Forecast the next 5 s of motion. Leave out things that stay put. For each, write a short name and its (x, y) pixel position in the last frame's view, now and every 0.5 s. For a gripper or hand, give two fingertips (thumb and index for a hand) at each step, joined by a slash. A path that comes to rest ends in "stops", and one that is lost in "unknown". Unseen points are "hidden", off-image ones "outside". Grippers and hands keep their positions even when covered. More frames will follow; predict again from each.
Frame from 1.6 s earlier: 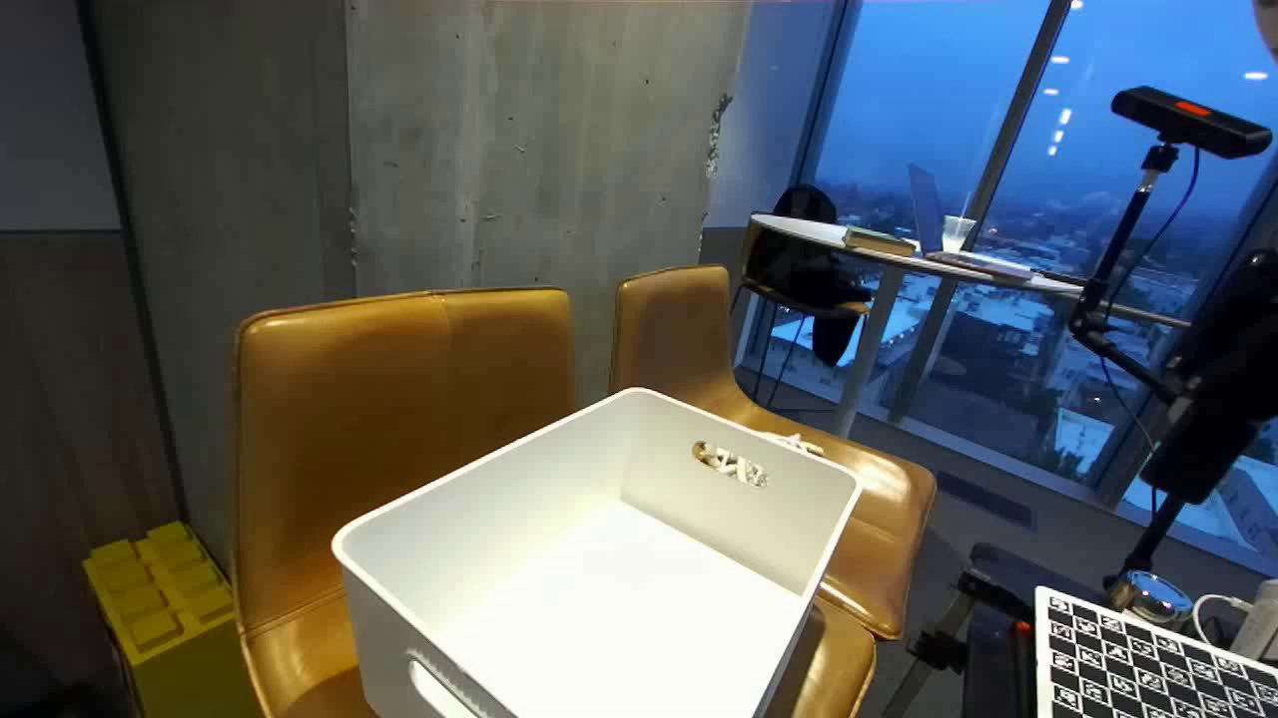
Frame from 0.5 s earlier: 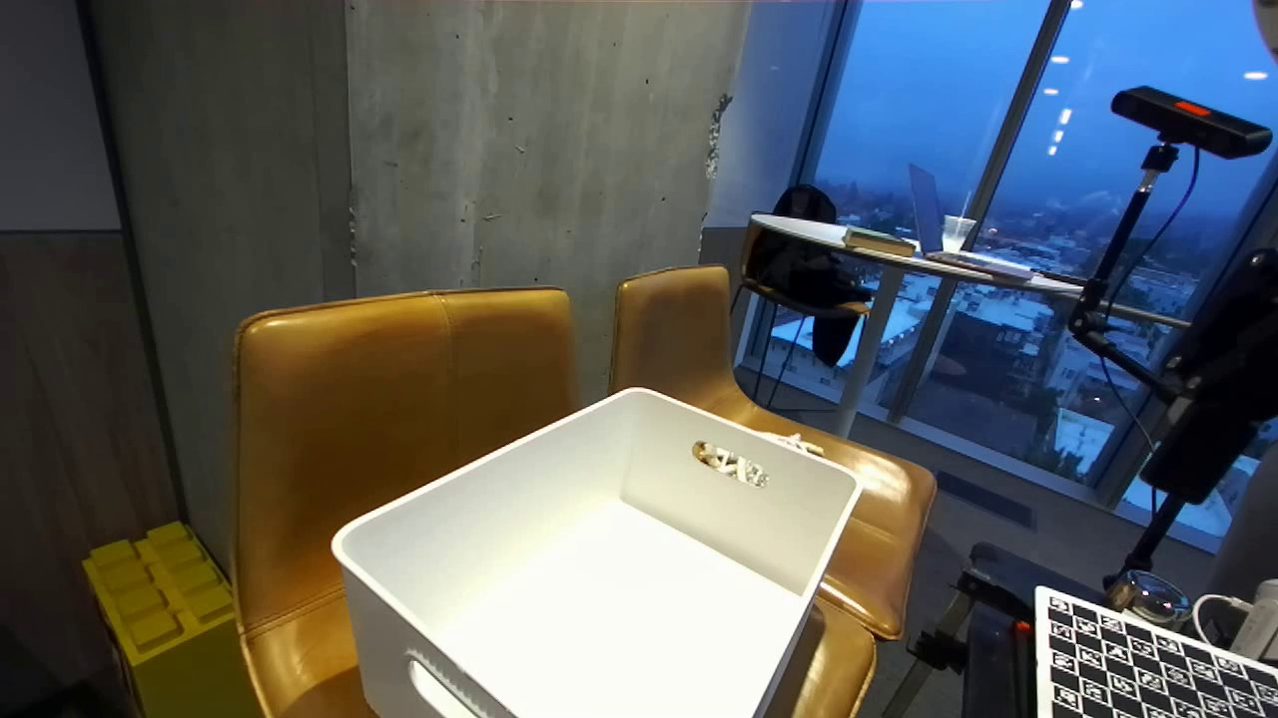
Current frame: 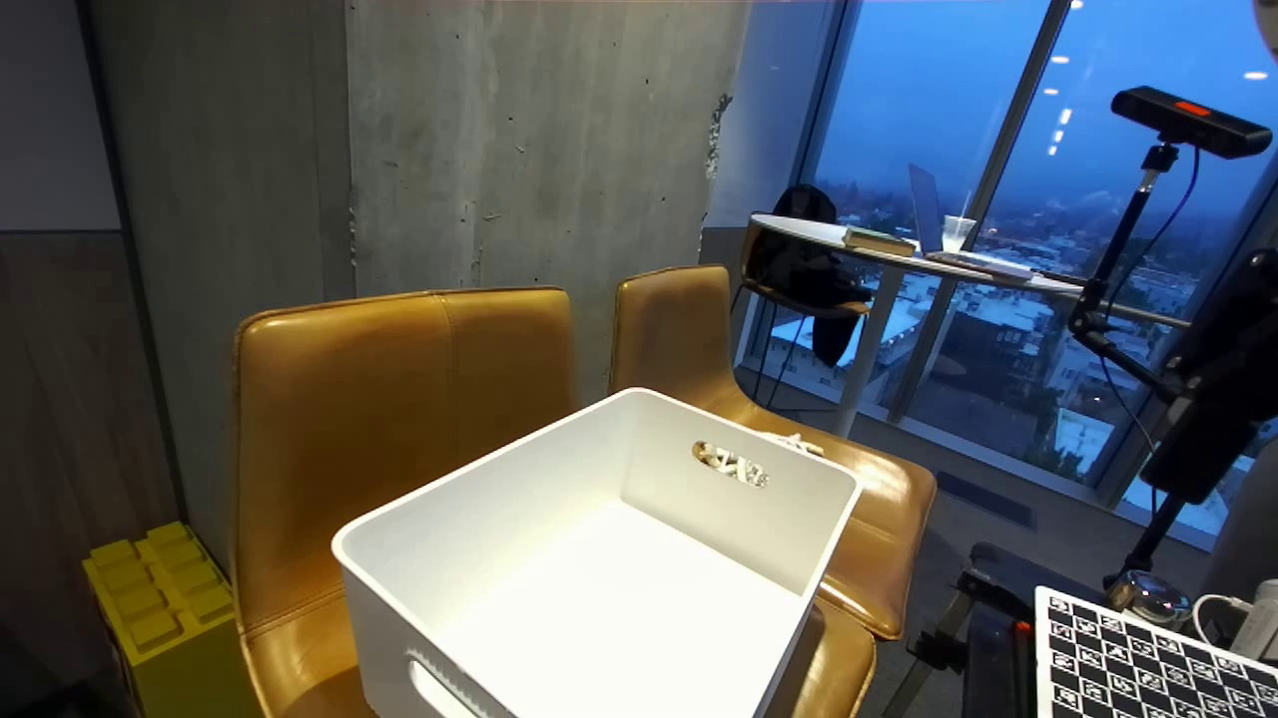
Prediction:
white VR controller: hidden hidden hidden hidden hidden (1245, 362) (1212, 386) (1204, 405) (1210, 419) (1209, 425) (1207, 430)
black robot gripper: (1152, 475)/(1182, 497) (1152, 475)/(1182, 497) (1152, 475)/(1182, 497) (1080, 440)/(1106, 450) (1008, 406)/(1029, 404) (938, 381)/(956, 372) (866, 396)/(887, 387) (803, 439)/(828, 430) (767, 481)/(795, 475) (758, 486)/(786, 480) (750, 491)/(778, 486)
human hand: outside outside outside outside outside (1234, 359)/(1207, 367) (1204, 377)/(1172, 388) (1198, 396)/(1165, 408) (1202, 411)/(1168, 423) (1199, 417)/(1166, 430) (1196, 424)/(1164, 437)

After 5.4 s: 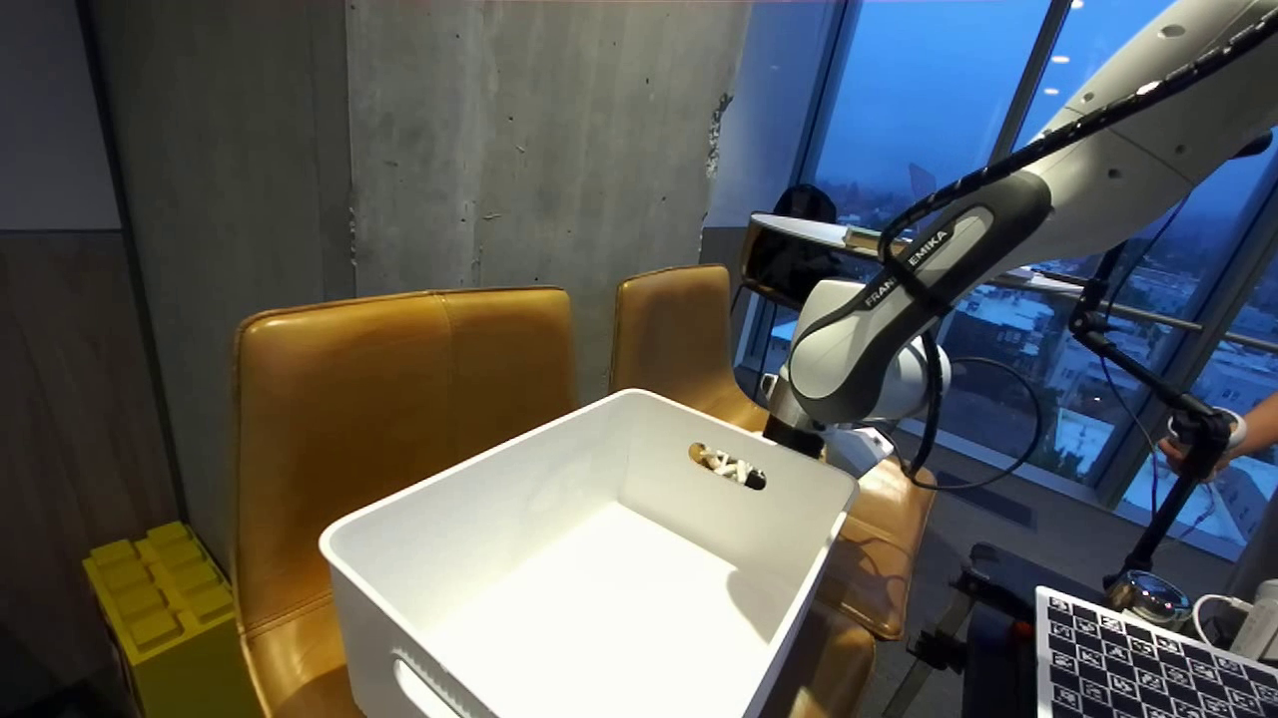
white rope with frayed ends: (763, 469) (763, 469) (763, 468) (760, 446) (745, 354) (730, 262) (717, 188) (677, 276) (618, 588) (581, 658) (581, 658)
white VR controller: (1206, 435) (1208, 430) (1209, 413) (1228, 370) (1245, 325) (1262, 280) (1274, 283) hidden hidden hidden (1252, 349)
black robot gripper: (743, 495)/(771, 491) (745, 489)/(761, 490) (753, 486)/(761, 488) (755, 454)/(763, 455) (754, 308)/(763, 305) (753, 163)/(763, 156) (747, 60)/(758, 52) (714, 113)/(729, 102) (711, 241)/(741, 218) (757, 287)/(786, 269) (813, 342)/(837, 328)
human hand: (1194, 429)/(1162, 443) (1196, 424)/(1162, 438) (1200, 407)/(1166, 421) (1221, 360)/(1186, 376) (1237, 305)/(1207, 324) (1253, 250)/(1228, 272) (1266, 280)/(1246, 300) (1276, 334)/(1266, 344) (1274, 340)/(1267, 354) (1263, 345)/(1240, 357) (1242, 346)/(1212, 356)

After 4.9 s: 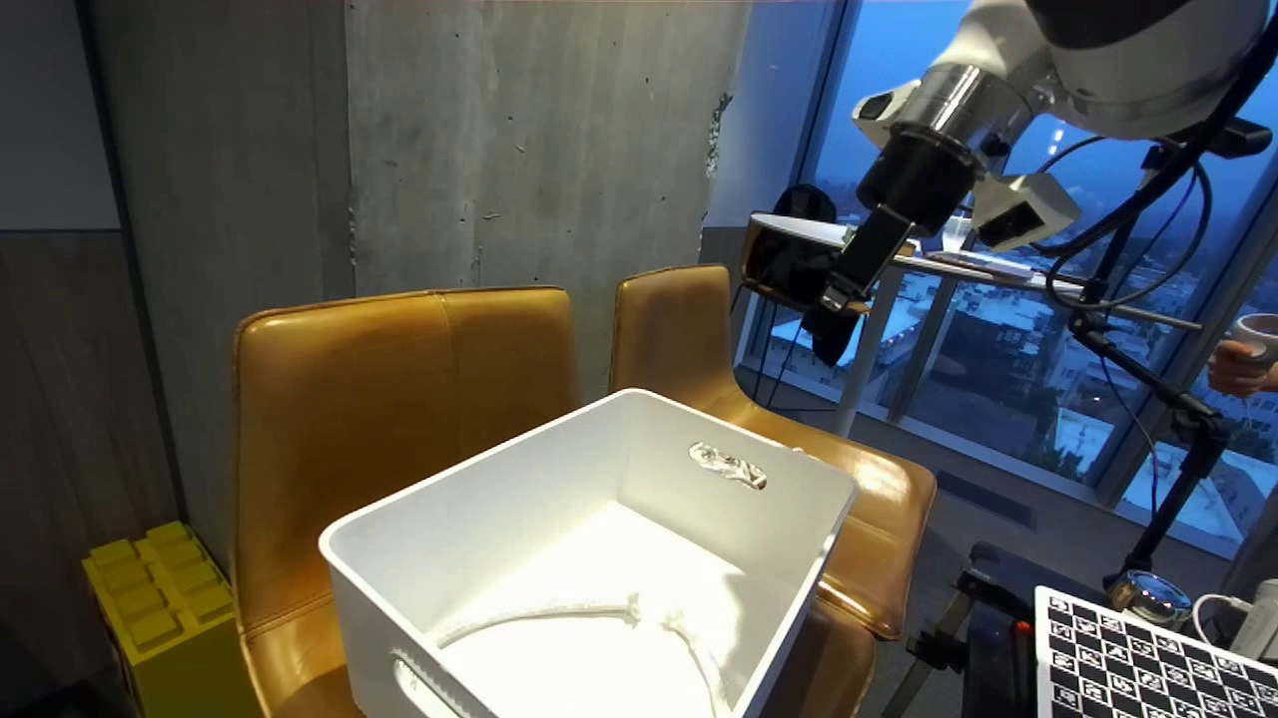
white VR controller: (1256, 345) (1224, 371) (1198, 387) (1176, 393) (1162, 394) (1149, 394) (1138, 396) (1135, 402) (1132, 409) stops
black robot gripper: (811, 339)/(835, 325) (828, 360)/(852, 349) (811, 399)/(833, 391) (790, 419)/(814, 410) (779, 420)/(803, 409) (768, 419)/(792, 407) (759, 420)/(783, 406) (764, 430)/(782, 416) (768, 440)/(781, 426) (769, 448)/(779, 434) (767, 449)/(774, 439)
human hand: (1246, 343)/(1216, 353) (1218, 364)/(1182, 374) (1196, 377)/(1162, 387) (1170, 388)/(1134, 398) (1156, 391)/(1122, 401) (1143, 393)/(1112, 403) (1132, 395)/(1102, 406) (1130, 400)/(1101, 411) (1128, 404)/(1099, 417) (1128, 408)/(1100, 423) (1133, 411)/(1105, 426)

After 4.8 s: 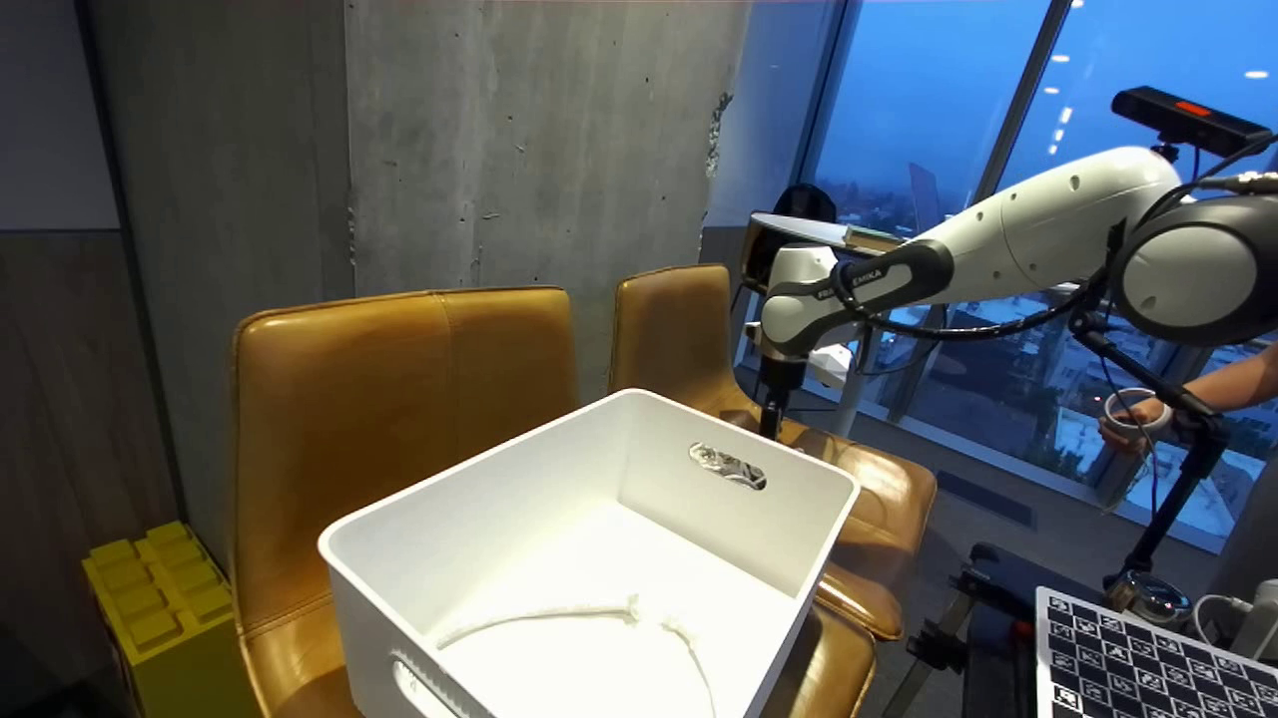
thick white rope: (739, 463) (739, 463) (737, 459) (729, 452) (699, 422) (680, 388) (705, 361) (730, 335) (746, 310) (736, 290) (706, 213)
thin white cord: (735, 469) (735, 469) (735, 467) (733, 461) (716, 436) (701, 414) (721, 411) (740, 407) (753, 416) (749, 460) (747, 475)
white VR controller: (1134, 417) (1140, 417) (1161, 404) (1196, 386) hidden hidden hidden hidden hidden hidden hidden
black robot gripper: (767, 451)/(775, 437) (767, 447)/(773, 442) (755, 440)/(761, 436) (735, 428)/(741, 424) (690, 382)/(697, 378) (668, 329)/(675, 324) (711, 296)/(716, 290) (755, 263)/(757, 256) (784, 231)/(784, 223) (776, 201)/(774, 192) outside
human hand: (1130, 411)/(1102, 427) (1136, 411)/(1108, 425) (1154, 398)/(1123, 411) (1187, 380)/(1151, 392) (1238, 361)/(1203, 375) (1255, 354)/(1229, 370) (1249, 349)/(1222, 366) (1243, 345)/(1215, 362) (1241, 329)/(1214, 346) (1252, 283)/(1228, 299) (1262, 269)/(1240, 286)

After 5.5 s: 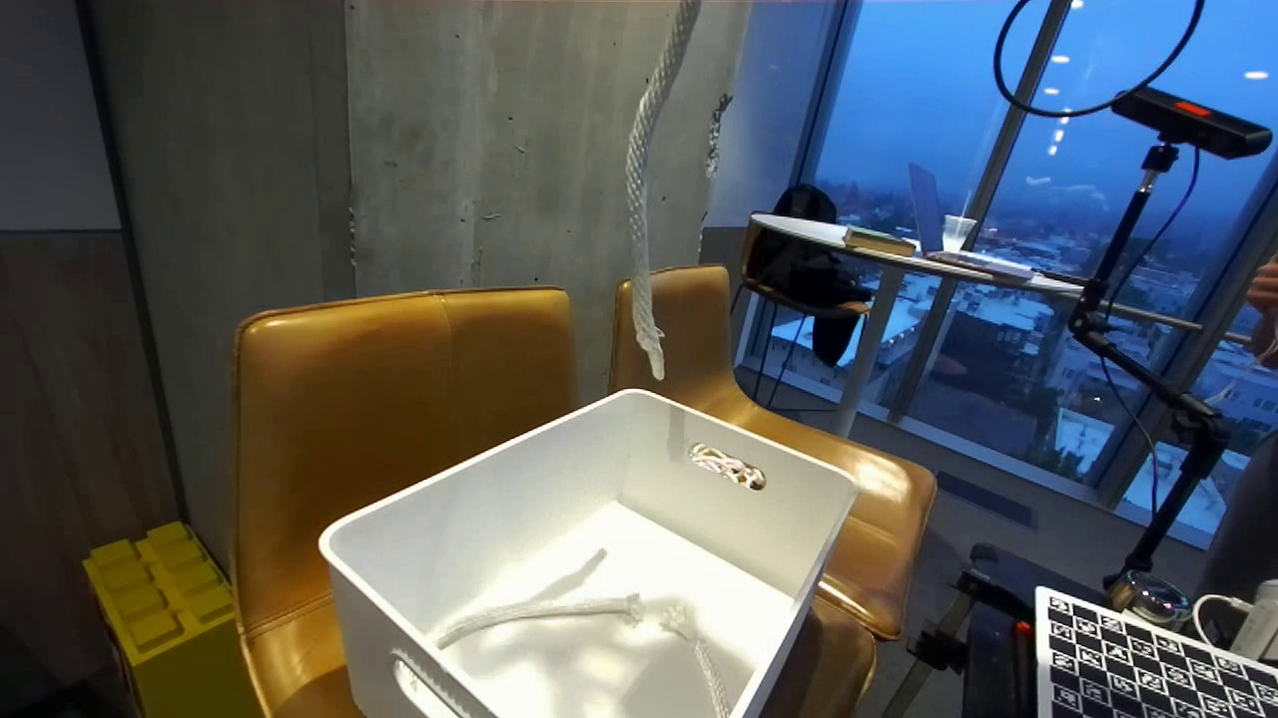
thick white rope: (669, 116) (697, 232) (686, 366) (646, 518) (629, 588) stops
white VR controller: hidden (1255, 291) (1254, 298) (1229, 318) (1200, 347) (1185, 377) (1186, 399) (1191, 409) (1191, 414) (1183, 423) (1175, 432)
black robot gripper: outside (761, 92)/(769, 80) (750, 128)/(778, 107) (760, 178)/(796, 169) (774, 251)/(806, 254) (776, 348)/(804, 349) (766, 416)/(794, 411) (776, 450)/(801, 441) (796, 470)/(814, 460) (790, 477)/(808, 472) (784, 484)/(802, 485)
human hand: (1270, 271)/(1250, 289) (1242, 291)/(1217, 304) (1242, 297)/(1215, 310) (1219, 318)/(1188, 327) (1193, 348)/(1159, 354) (1179, 376)/(1145, 385) (1180, 395)/(1147, 407) (1183, 405)/(1150, 417) (1182, 410)/(1149, 423) (1176, 419)/(1146, 433) (1171, 428)/(1143, 443)

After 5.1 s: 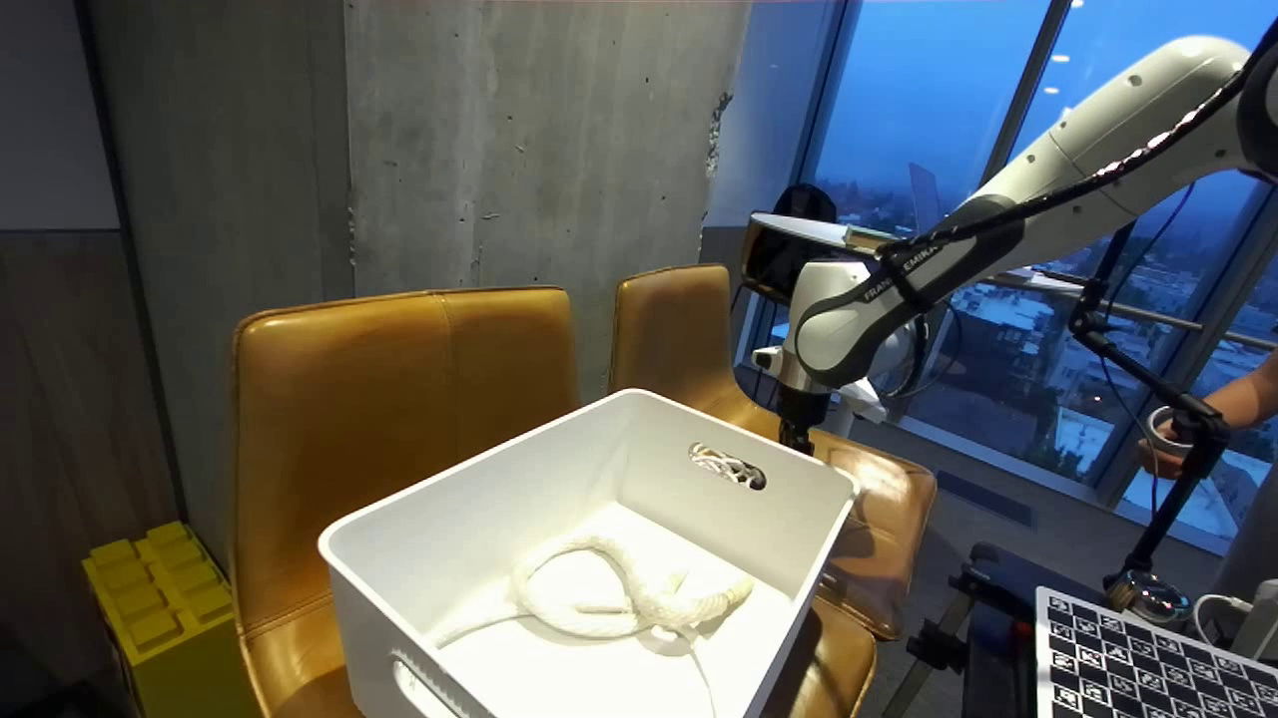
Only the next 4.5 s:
white VR controller: (1174, 433) (1183, 438) (1198, 431) (1228, 390) (1258, 349) (1264, 343) (1240, 376) (1217, 400) (1203, 422) (1205, 433)
black robot gripper: (783, 485)/(801, 487) (779, 493)/(795, 497) (789, 497)/(797, 499) (782, 454)/(800, 465) (775, 411)/(803, 431) (780, 330)/(806, 354) (788, 365)/(805, 354) (800, 428)/(800, 402) (767, 470)/(773, 447) (748, 495)/(756, 474)
human hand: (1170, 429)/(1142, 445) (1177, 432)/(1149, 448) (1188, 425)/(1156, 441) (1217, 387)/(1187, 401) (1246, 349)/(1218, 361) (1250, 343)/(1220, 355) (1229, 368)/(1192, 379) (1208, 392)/(1170, 404) (1192, 416)/(1158, 428) (1193, 427)/(1159, 441)

